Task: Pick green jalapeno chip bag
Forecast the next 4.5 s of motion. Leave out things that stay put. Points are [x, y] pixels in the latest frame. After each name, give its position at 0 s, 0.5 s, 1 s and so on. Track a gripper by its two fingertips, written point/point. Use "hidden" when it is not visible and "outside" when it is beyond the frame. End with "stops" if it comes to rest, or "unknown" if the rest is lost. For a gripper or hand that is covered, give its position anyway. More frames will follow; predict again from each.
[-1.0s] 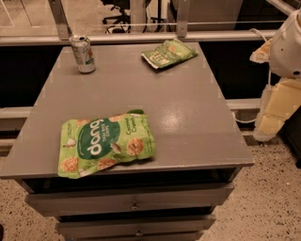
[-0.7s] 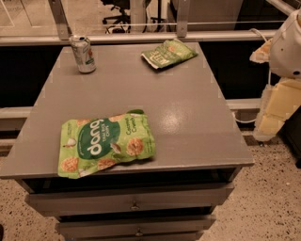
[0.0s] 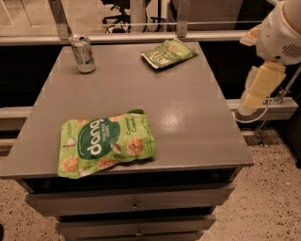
robot gripper with yellow fingers: [245, 113]/[244, 100] [222, 92]/[223, 81] [213, 84]/[215, 73] [204, 74]/[206, 64] [187, 67]/[191, 58] [172, 65]/[177, 55] [163, 65]/[168, 54] [162, 61]/[167, 53] [168, 57]/[169, 52] [168, 54]/[170, 50]

